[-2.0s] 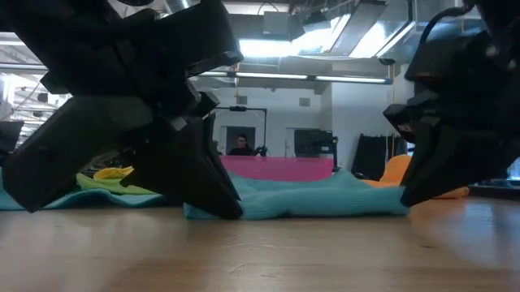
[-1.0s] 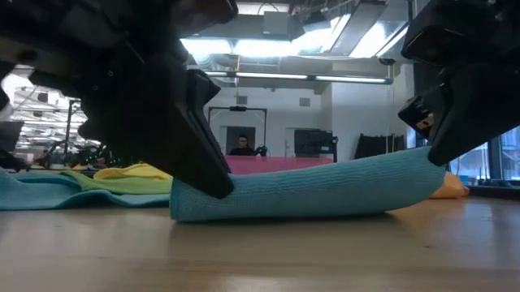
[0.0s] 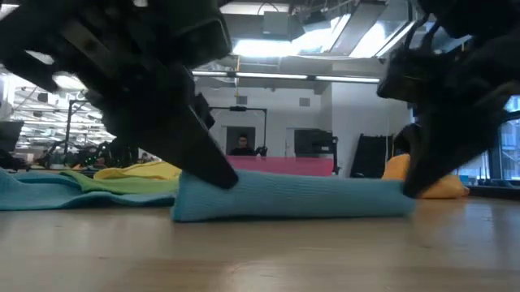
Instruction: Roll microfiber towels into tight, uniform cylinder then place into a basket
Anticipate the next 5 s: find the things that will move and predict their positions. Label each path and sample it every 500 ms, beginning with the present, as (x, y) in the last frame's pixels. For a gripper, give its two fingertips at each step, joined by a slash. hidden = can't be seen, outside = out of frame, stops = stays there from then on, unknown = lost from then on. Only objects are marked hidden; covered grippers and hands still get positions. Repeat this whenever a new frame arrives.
teal microfiber towel: (289, 195) (261, 179) (242, 186) (229, 188) (211, 193) (193, 199) (180, 202) (183, 197) (223, 192) (250, 191) (262, 191)
robot's left gripper: (228, 184)/(228, 184) (189, 105)/(189, 105) (161, 167)/(161, 167) (148, 175)/(148, 175) (110, 208)/(110, 208) (120, 207)/(120, 207) (143, 199)/(142, 199) (159, 187)/(147, 183) (179, 62)/(167, 42) (218, 156)/(207, 165) (236, 166)/(225, 186)
robot's right gripper: (412, 196)/(412, 196) (428, 153)/(428, 154) (372, 153)/(372, 154) (346, 157)/(345, 158) (334, 139)/(327, 140) (319, 137)/(311, 139) (284, 203)/(283, 203) (290, 219)/(290, 219) (309, 211)/(309, 211) (336, 209)/(336, 209) (336, 209)/(337, 209)

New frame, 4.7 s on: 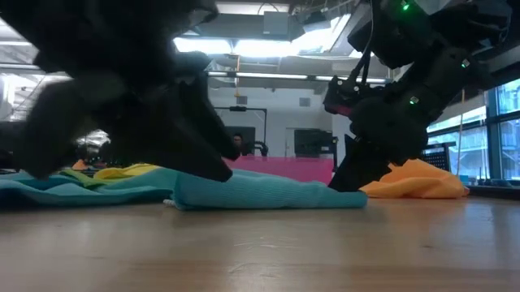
teal microfiber towel: (262, 191) (262, 191) (263, 191) (267, 191) (272, 191) (277, 192) (284, 193) (284, 193) (284, 193) (293, 182) (295, 178)
robot's left gripper: (238, 157)/(229, 176) (226, 173)/(214, 193) (218, 179)/(209, 197) (222, 193)/(214, 207) (214, 209)/(213, 210) (213, 210)/(213, 210) (223, 209)/(223, 209) (223, 208)/(223, 208) (223, 208)/(223, 208) (222, 197)/(222, 197) (221, 172)/(221, 172)
robot's right gripper: (336, 208)/(336, 208) (337, 209)/(337, 209) (337, 209)/(337, 209) (336, 208)/(336, 207) (341, 210)/(341, 210) (357, 151)/(356, 149) (379, 208)/(358, 179) (375, 219)/(357, 191) (370, 211)/(363, 200) (380, 197)/(379, 197) (398, 165)/(397, 165)

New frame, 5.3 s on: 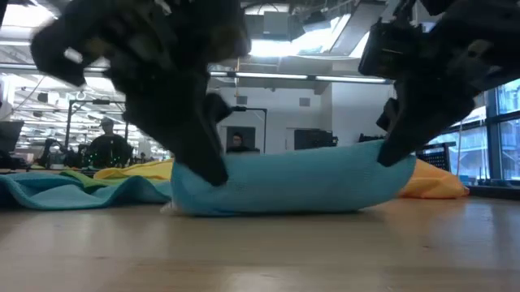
teal microfiber towel: (291, 182) (278, 195) (274, 167) (250, 187) (239, 194) (253, 188) (268, 185) (267, 187) (258, 188) (250, 188) (247, 186)
robot's left gripper: (216, 187)/(216, 187) (199, 206)/(199, 206) (187, 146)/(187, 146) (163, 215)/(163, 215) (165, 211)/(165, 211) (174, 193)/(174, 193) (198, 167)/(198, 167) (184, 185)/(184, 185) (196, 181)/(196, 181) (190, 192)/(190, 192) (200, 193)/(197, 186)
robot's right gripper: (381, 164)/(380, 165) (375, 205)/(374, 205) (389, 160)/(388, 162) (343, 217)/(343, 218) (345, 199)/(344, 200) (344, 106)/(329, 112) (355, 96)/(332, 102) (332, 89)/(314, 96) (290, 155)/(281, 154) (251, 175)/(251, 172) (253, 190)/(254, 188)

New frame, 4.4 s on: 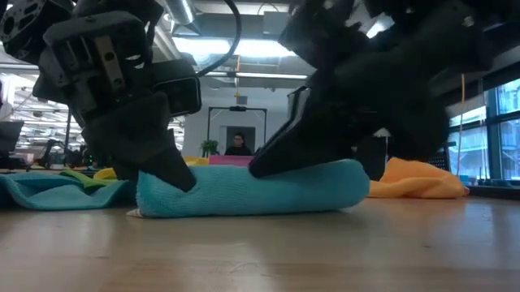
teal microfiber towel: (251, 189) (247, 186) (244, 184) (245, 182) (245, 182) (247, 183) (249, 185) (258, 186) (268, 186) (280, 180) (292, 163)
robot's left gripper: (190, 192)/(190, 192) (197, 192)/(194, 187) (224, 157)/(219, 144) (237, 105)/(233, 90) (255, 153)/(254, 155) (253, 182)/(251, 195) (249, 172)/(246, 191) (244, 197)/(241, 222) (245, 202)/(244, 208) (260, 202)/(260, 202) (281, 147)/(281, 147)
robot's right gripper: (253, 172)/(253, 170) (252, 188)/(252, 186) (260, 196)/(260, 194) (262, 199)/(263, 198) (263, 201)/(264, 200) (264, 202)/(265, 201) (264, 202)/(265, 201) (265, 204)/(266, 203) (268, 196)/(269, 195) (321, 156)/(320, 153) (380, 75)/(381, 73)

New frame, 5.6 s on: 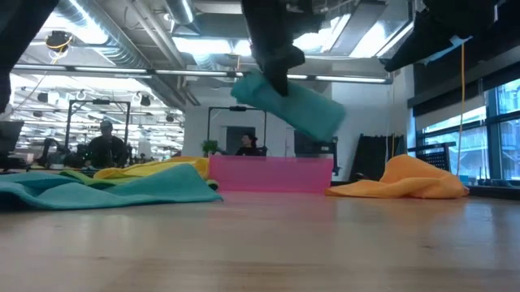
teal microfiber towel: (289, 105) (288, 124) (271, 157) (272, 167) (273, 177) (274, 183) (271, 182) stops
robot's left gripper: (281, 91)/(281, 91) (280, 118)/(280, 118) (265, 152)/(265, 152) (267, 168)/(268, 169) (264, 168)/(266, 170) (276, 135)/(278, 133) (246, 170)/(247, 176) (252, 170)/(257, 174) (267, 108)/(272, 105) (242, 72)/(245, 64) (247, 62)/(252, 58)
robot's right gripper: (388, 71)/(389, 69) (395, 89)/(396, 86) (393, 87)/(393, 83) (387, 82)/(388, 80) (387, 81)/(388, 78) (384, 80)/(385, 76) (379, 76)/(380, 73) (375, 78)/(375, 75) (383, 98)/(381, 96) (346, 63)/(345, 64) (325, 103)/(324, 100)

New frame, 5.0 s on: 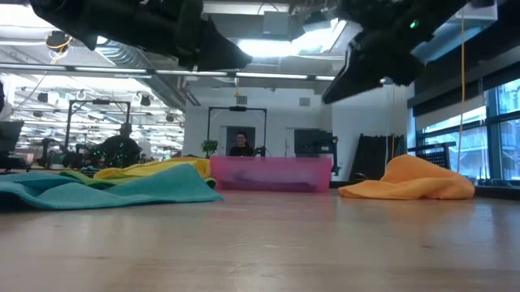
yellow microfiber towel: (154, 173) (154, 173) (154, 173) (154, 173) (154, 173) (157, 164) (162, 152) (176, 135) (190, 117) (193, 114) (193, 114)
robot's left gripper: (247, 62)/(252, 58) (210, 37)/(222, 35) (134, 133)/(144, 138) (115, 156)/(125, 163) (109, 173)/(120, 180) (119, 176)/(119, 177) (173, 86)/(173, 86) outside outside stops
robot's right gripper: (325, 103)/(324, 100) (336, 105)/(334, 106) (329, 80)/(326, 82) (327, 79)/(325, 81) (326, 78)/(324, 80) (320, 73)/(319, 74) (319, 73)/(318, 74) (314, 69)/(315, 69) (265, 104)/(270, 103) (211, 144)/(223, 143) (213, 175)/(225, 169)

